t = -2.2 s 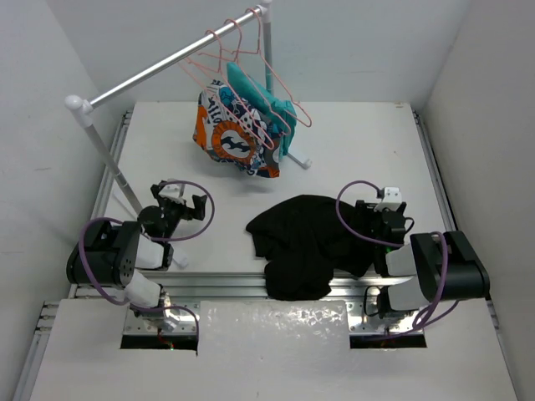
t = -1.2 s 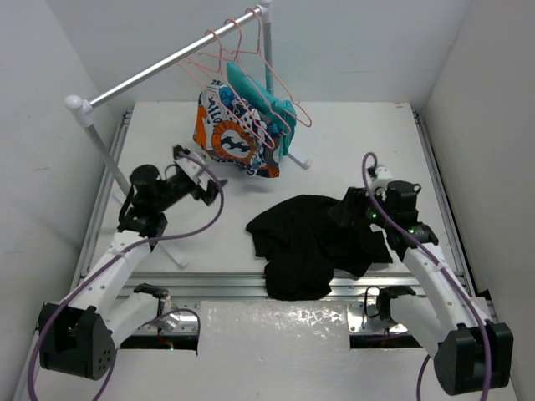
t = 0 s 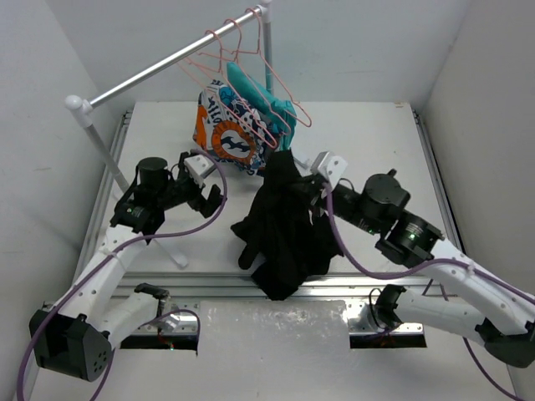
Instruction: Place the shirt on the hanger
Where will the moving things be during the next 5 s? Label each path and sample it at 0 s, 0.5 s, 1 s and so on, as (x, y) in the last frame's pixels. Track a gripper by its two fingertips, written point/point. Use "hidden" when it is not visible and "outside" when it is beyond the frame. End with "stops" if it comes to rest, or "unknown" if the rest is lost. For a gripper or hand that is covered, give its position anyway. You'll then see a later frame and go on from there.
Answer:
black t-shirt: (286, 227) (290, 224) (279, 239) (279, 239) (278, 239) (269, 239) (267, 235) (266, 231) stops
robot's left gripper: (208, 178)/(225, 198) (209, 174)/(226, 194) (203, 172)/(222, 192) (206, 179)/(225, 199) (208, 187)/(225, 207) (215, 187)/(229, 210) (226, 193)/(236, 220) (228, 206)/(228, 206) (217, 182)/(217, 182) (215, 188)/(215, 188) (215, 195)/(215, 195)
robot's right gripper: (286, 181)/(286, 181) (285, 174)/(285, 174) (263, 249)/(273, 218) (312, 217)/(336, 209) (311, 227)/(311, 227) (282, 209)/(282, 209) (263, 192)/(263, 192) (266, 191)/(267, 189) (268, 212)/(286, 185) (246, 110)/(261, 93) (228, 103)/(242, 92)

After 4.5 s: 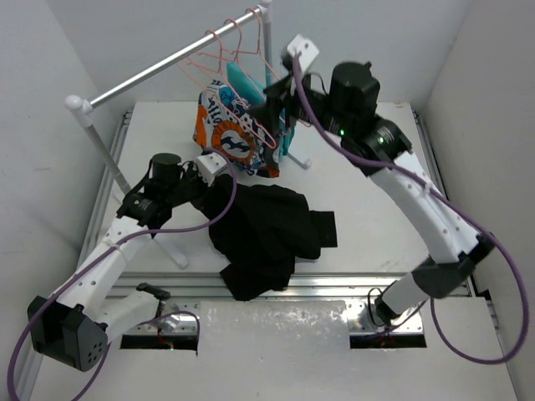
pink wire hanger: (226, 92) (226, 92) (226, 92) (226, 90) (224, 84) (249, 109) (290, 149) (310, 194) (298, 213) (281, 200) (268, 194)
robot's left gripper: (215, 188)/(215, 188) (215, 195)/(215, 195) (216, 196)/(216, 196) (217, 196)/(217, 196) (217, 196)/(217, 196) (217, 197)/(217, 197) (219, 194)/(219, 194) (223, 175)/(223, 175) (224, 172)/(224, 172) (226, 180)/(226, 180) (225, 181)/(225, 181)
robot's right gripper: (246, 109)/(261, 92) (228, 103)/(242, 92) (227, 105)/(237, 97) (234, 107)/(234, 106) (235, 98)/(235, 98) (251, 125)/(251, 125) (303, 167)/(303, 167) (333, 211)/(333, 211) (308, 233)/(308, 233) (295, 207)/(295, 207) (287, 197)/(287, 197)

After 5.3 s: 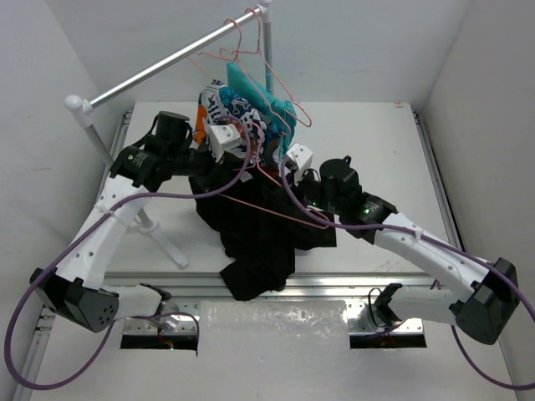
black t-shirt: (257, 221) (255, 226) (249, 230) (248, 231) (247, 231) (247, 231) (247, 231) (249, 231) (250, 231) (250, 229) (248, 225)
pink wire hanger: (261, 186) (257, 193) (257, 208) (255, 211) (254, 211) (252, 214) (249, 216) (246, 212) (246, 201) (242, 181) (245, 167)
robot's left gripper: (231, 180)/(231, 180) (239, 198)/(239, 198) (230, 201)/(236, 230) (193, 167)/(211, 190) (180, 181)/(195, 208) (206, 202)/(209, 211) (219, 209)/(220, 213) (231, 211)/(231, 212) (231, 206)/(231, 206) (227, 188)/(227, 188) (228, 176)/(228, 176)
robot's right gripper: (275, 191)/(275, 191) (268, 198)/(268, 198) (271, 211)/(271, 211) (270, 214)/(270, 214) (270, 215)/(270, 215) (269, 216)/(269, 216) (268, 217)/(268, 217) (263, 215)/(263, 215) (255, 213)/(265, 188) (282, 191)/(296, 183) (255, 217)/(271, 213)

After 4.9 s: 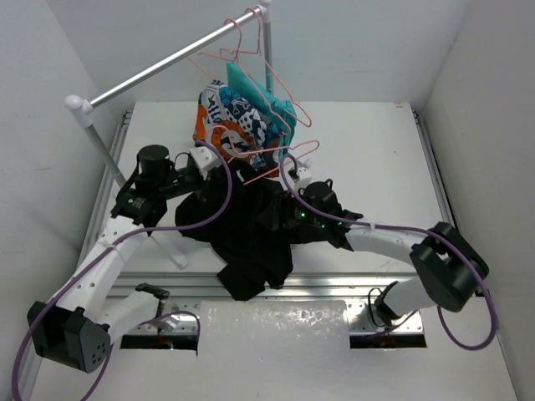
pink wire hanger: (245, 168) (244, 165) (245, 164) (248, 188) (248, 191) (244, 186) (244, 194) (245, 206) (238, 209) (235, 208) (234, 198)
robot's left gripper: (228, 177)/(228, 177) (228, 174)/(228, 174) (229, 173)/(230, 173) (229, 194)/(229, 194) (226, 196)/(226, 196) (225, 192)/(225, 192) (226, 203)/(226, 203) (228, 207)/(228, 207) (231, 209)/(231, 210) (237, 209)/(237, 210) (234, 194)/(234, 195)
robot's right gripper: (258, 217)/(275, 212) (253, 209)/(268, 203) (255, 212)/(259, 212) (304, 183)/(304, 183) (308, 188)/(308, 188) (312, 195)/(325, 192) (307, 198)/(319, 183) (280, 205)/(282, 196) (268, 212)/(268, 212) (258, 214)/(259, 204) (300, 185)/(323, 169)

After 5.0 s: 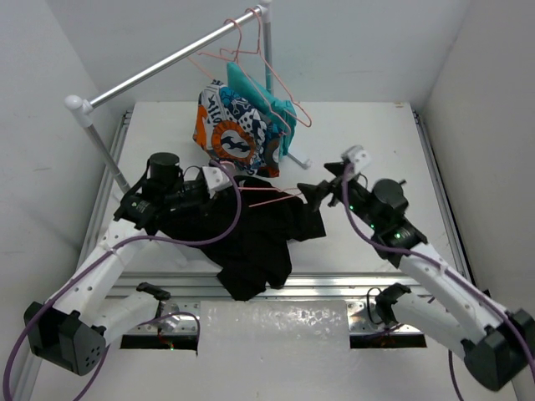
pink wire hanger: (234, 199) (234, 192) (235, 185) (234, 193) (236, 189) (239, 194) (238, 205) (240, 206) (240, 209) (240, 209) (247, 209)
robot's left gripper: (234, 195)/(234, 195) (234, 187)/(234, 188) (235, 181)/(235, 181) (234, 200)/(234, 200) (230, 180)/(230, 180) (238, 192)/(238, 193) (245, 202)/(245, 202) (246, 206)/(246, 207) (245, 209)/(245, 209) (245, 215)/(245, 215) (243, 210)/(243, 210)
robot's right gripper: (298, 184)/(321, 167) (291, 210)/(305, 204) (280, 206)/(282, 205) (315, 182)/(315, 182) (318, 192)/(318, 192) (273, 208)/(273, 208) (279, 248)/(284, 224) (256, 222)/(258, 209) (259, 215)/(260, 203) (256, 212)/(257, 202) (254, 210)/(254, 210)

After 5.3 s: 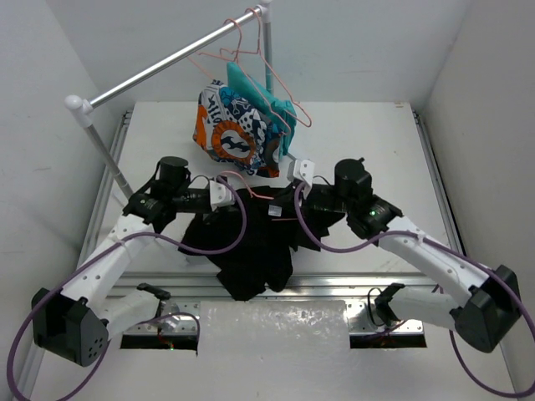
pink wire hanger: (255, 209) (256, 212) (254, 210) (261, 207) (266, 209) (264, 214) (258, 218) (258, 220) (255, 210) (253, 204) (251, 204)
robot's left gripper: (239, 206)/(240, 210) (239, 210)/(239, 215) (238, 205)/(239, 220) (227, 203)/(228, 209) (221, 192)/(227, 216) (245, 155)/(252, 189) (246, 185)/(247, 191) (246, 191)/(246, 191) (241, 186)/(241, 186) (244, 182)/(244, 182) (246, 185)/(246, 185)
robot's right gripper: (271, 200)/(271, 200) (274, 206)/(274, 206) (270, 207)/(270, 207) (280, 204)/(280, 204) (287, 205)/(287, 205) (277, 218)/(277, 218) (276, 216)/(276, 216) (277, 218)/(277, 218) (279, 194)/(291, 179) (292, 194)/(308, 187) (303, 191)/(303, 191)

